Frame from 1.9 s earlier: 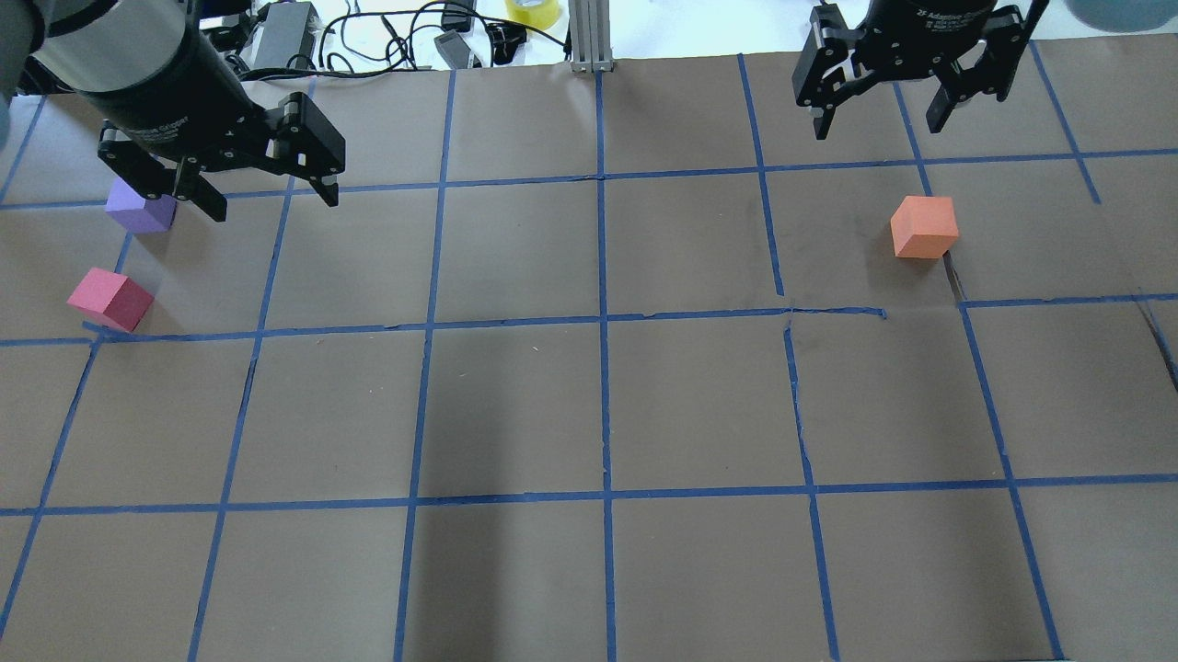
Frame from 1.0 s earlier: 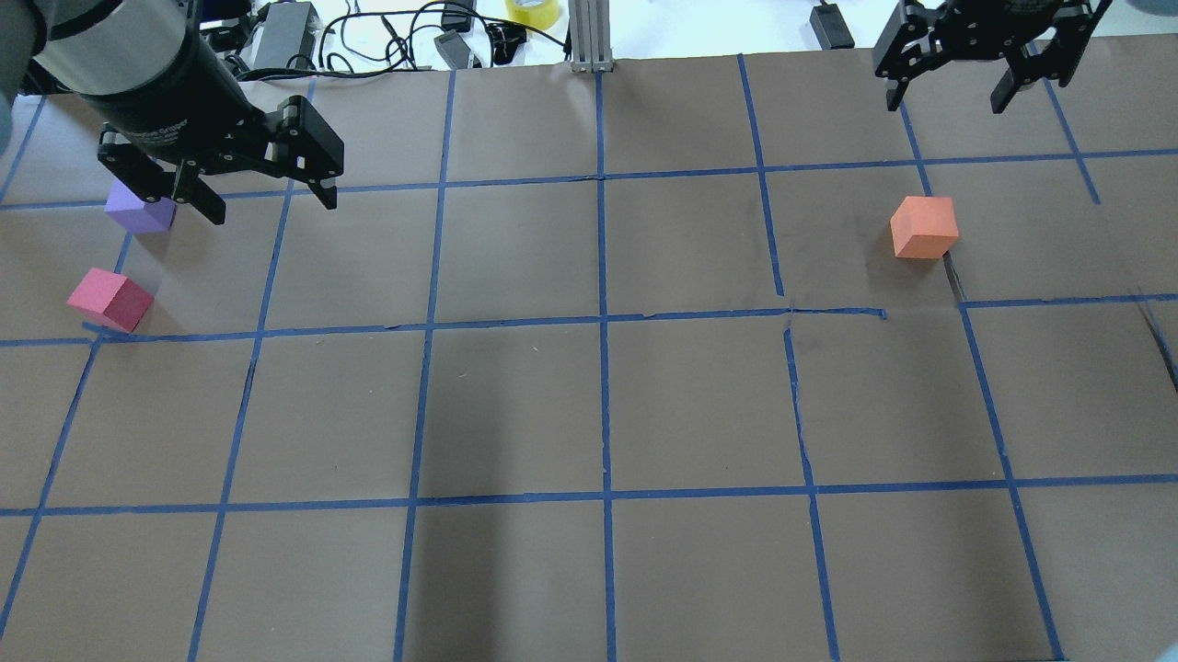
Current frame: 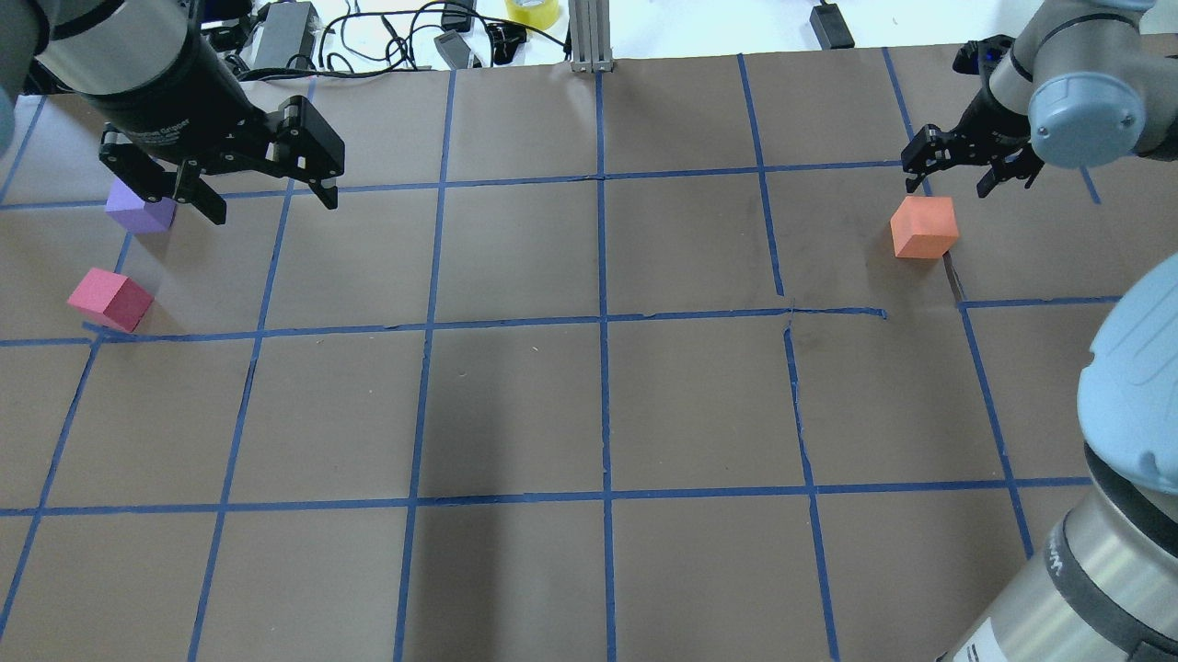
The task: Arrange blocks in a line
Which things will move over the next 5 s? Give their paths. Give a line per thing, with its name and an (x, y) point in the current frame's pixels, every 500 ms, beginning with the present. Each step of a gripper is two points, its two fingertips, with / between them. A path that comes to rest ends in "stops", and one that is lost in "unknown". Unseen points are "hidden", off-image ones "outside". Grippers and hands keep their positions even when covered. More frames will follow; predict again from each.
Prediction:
orange block: (924, 226) (924, 226) (927, 218) (903, 190) (758, 169) (616, 212) (580, 226) (568, 236) (564, 244) stops
robot's right gripper: (915, 186)/(981, 190) (898, 217)/(959, 221) (910, 220)/(951, 220) (885, 184)/(923, 182) (738, 159)/(778, 156) (598, 206)/(637, 206) (555, 219)/(592, 218) (552, 233)/(588, 230) (548, 243)/(584, 241) (542, 246)/(584, 243) (538, 232)/(585, 229)

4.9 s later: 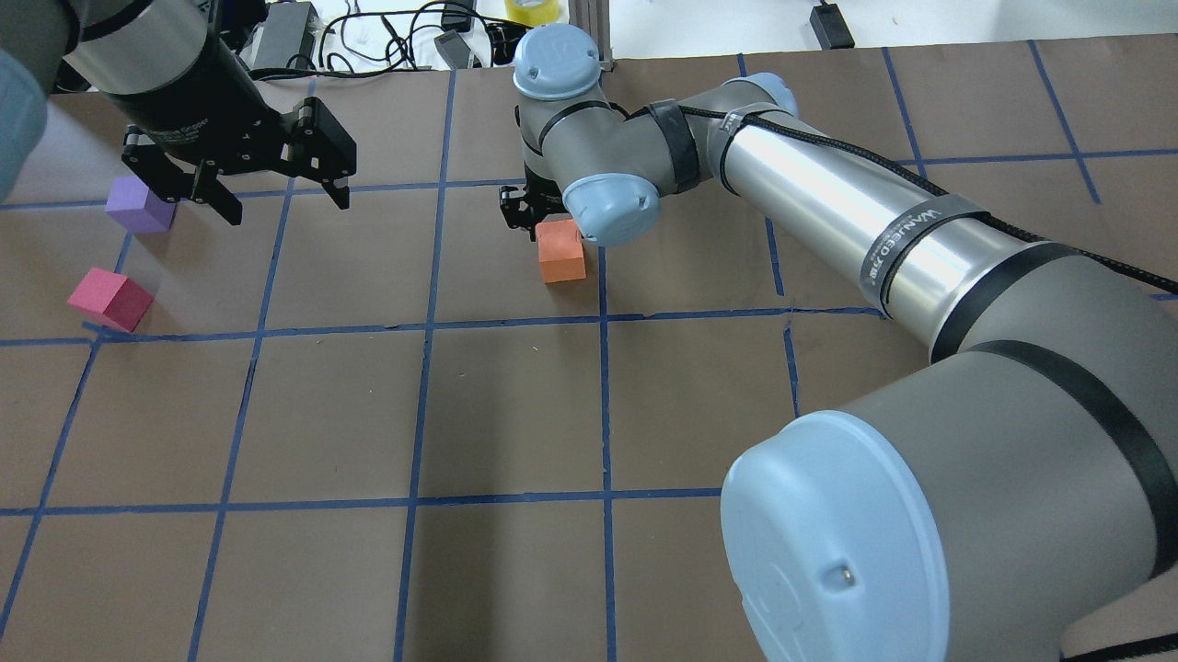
orange block: (560, 250) (560, 250) (560, 250) (560, 250) (560, 250) (559, 252) (558, 253) (534, 229) (443, 183) (311, 178) (176, 202)
robot's left gripper: (243, 218)/(341, 203) (266, 201)/(357, 187) (359, 186)/(435, 176) (463, 214)/(529, 204) (516, 235)/(578, 225) (524, 250)/(584, 241) (527, 255)/(583, 248) (532, 241)/(565, 236) (427, 187)/(461, 180) (287, 180)/(320, 173) (159, 203)/(192, 202)
robot's right gripper: (538, 235)/(584, 232) (591, 192)/(641, 191) (751, 154)/(812, 152) (798, 181)/(869, 177) (819, 197)/(891, 188) (824, 202)/(897, 193) (824, 199)/(897, 190) (828, 181)/(900, 174) (828, 178)/(900, 171) (815, 181)/(913, 171) (813, 181)/(910, 172)

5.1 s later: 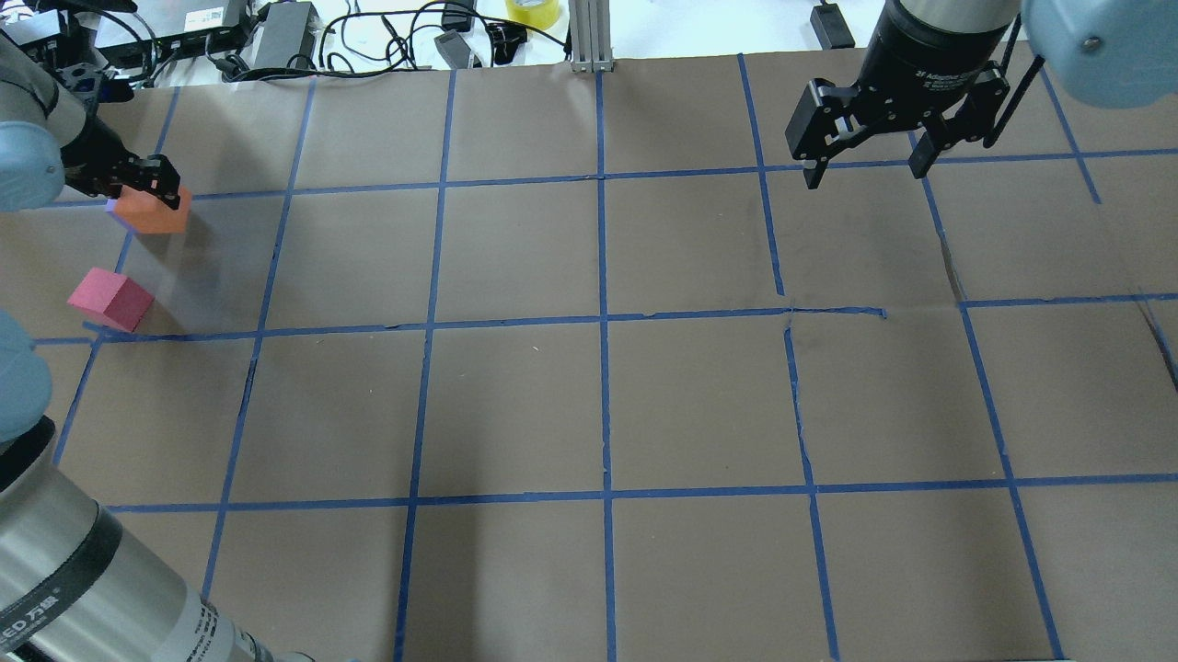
orange block: (153, 206) (101, 217) (109, 229) (125, 242) stops
robot's left gripper: (140, 207)/(173, 205) (82, 220)/(117, 217) (91, 233)/(125, 230) (109, 246)/(141, 243) (116, 250)/(148, 248) (115, 249)/(147, 248) (115, 250)/(147, 249) (115, 253)/(146, 252) (112, 255)/(149, 255) (85, 241)/(144, 241) (47, 218)/(115, 220)

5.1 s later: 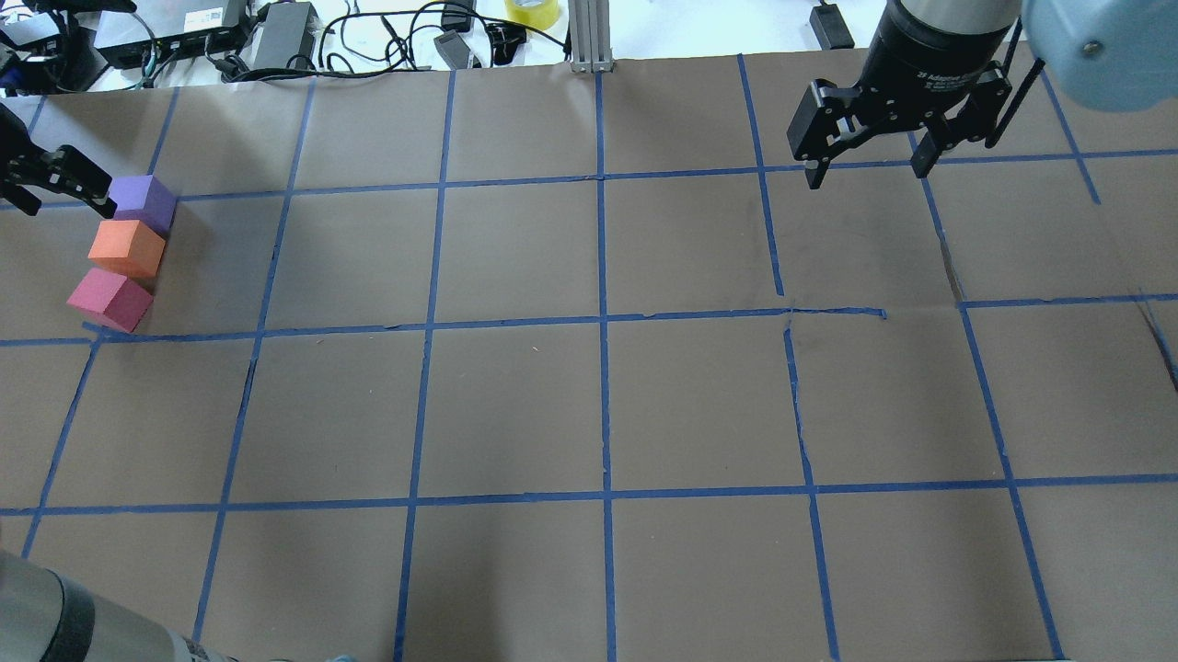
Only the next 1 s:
robot's left gripper: (38, 215)/(109, 216) outside/(77, 212) (182, 193)/(280, 194)

